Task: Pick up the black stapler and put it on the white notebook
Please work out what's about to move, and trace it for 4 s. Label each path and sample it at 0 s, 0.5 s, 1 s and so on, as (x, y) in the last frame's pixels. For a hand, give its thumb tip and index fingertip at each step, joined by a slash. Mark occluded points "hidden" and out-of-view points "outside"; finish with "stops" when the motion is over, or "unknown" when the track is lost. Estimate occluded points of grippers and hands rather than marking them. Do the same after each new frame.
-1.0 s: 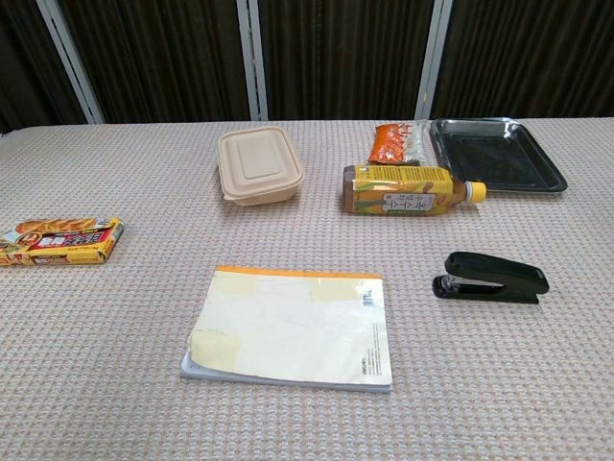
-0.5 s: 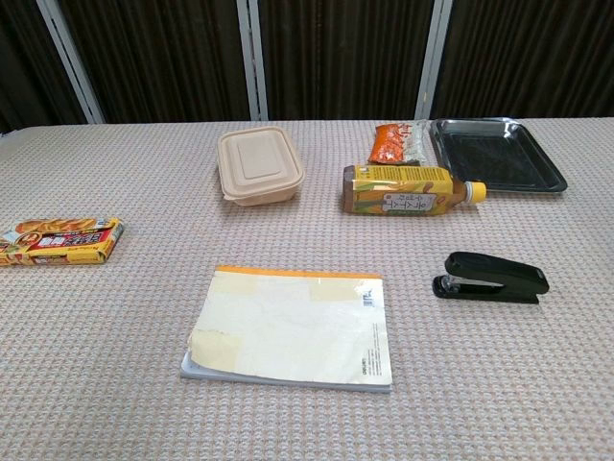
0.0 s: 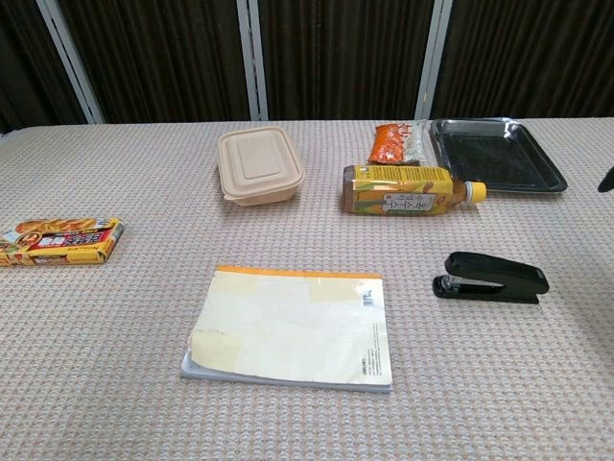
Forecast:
black stapler: (491, 279) (491, 279) (491, 279) (490, 280) (491, 277) (469, 275) (376, 294) (303, 310) (279, 318)
five-fingered robot hand: (612, 264)/(600, 190) (560, 290)/(531, 230) (515, 300)/(490, 242) (482, 293)/(473, 258) (468, 281)/(467, 252) (444, 283)/(442, 252) (350, 305)/(346, 271) (280, 323)/(275, 289) (258, 329)/(234, 262)

